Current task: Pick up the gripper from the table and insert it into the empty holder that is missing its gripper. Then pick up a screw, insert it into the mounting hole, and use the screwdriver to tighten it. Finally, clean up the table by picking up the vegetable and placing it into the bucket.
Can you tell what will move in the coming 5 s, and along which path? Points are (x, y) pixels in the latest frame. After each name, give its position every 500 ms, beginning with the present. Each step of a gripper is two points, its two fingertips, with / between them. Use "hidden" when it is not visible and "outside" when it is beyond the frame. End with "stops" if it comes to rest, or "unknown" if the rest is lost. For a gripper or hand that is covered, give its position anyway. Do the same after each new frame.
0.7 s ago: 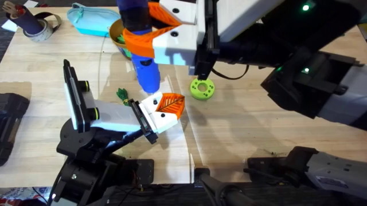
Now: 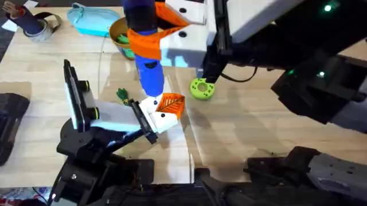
blue electric screwdriver: (144, 39) (142, 42) (140, 44) (138, 43) (142, 39) (145, 39) (146, 40) (147, 41) (145, 43) (144, 39) (160, 26)
right gripper: (128, 33)/(138, 11) (126, 37)/(135, 16) (124, 41)/(133, 20) (121, 39)/(130, 18) (124, 31)/(134, 13) (129, 29)/(138, 13) (130, 31)/(139, 15) (131, 31)/(140, 17) (130, 37)/(139, 19) (129, 29)/(139, 13) (146, 5)/(157, 0)

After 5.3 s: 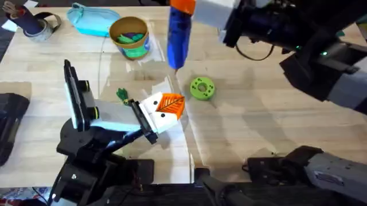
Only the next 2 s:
blue electric screwdriver: (181, 21) (229, 37) (245, 53) (244, 65) hidden
right gripper: (171, 3)/(179, 0) (221, 21)/(227, 14) (229, 51)/(235, 41) (221, 70)/(226, 60) (217, 73)/(221, 63)

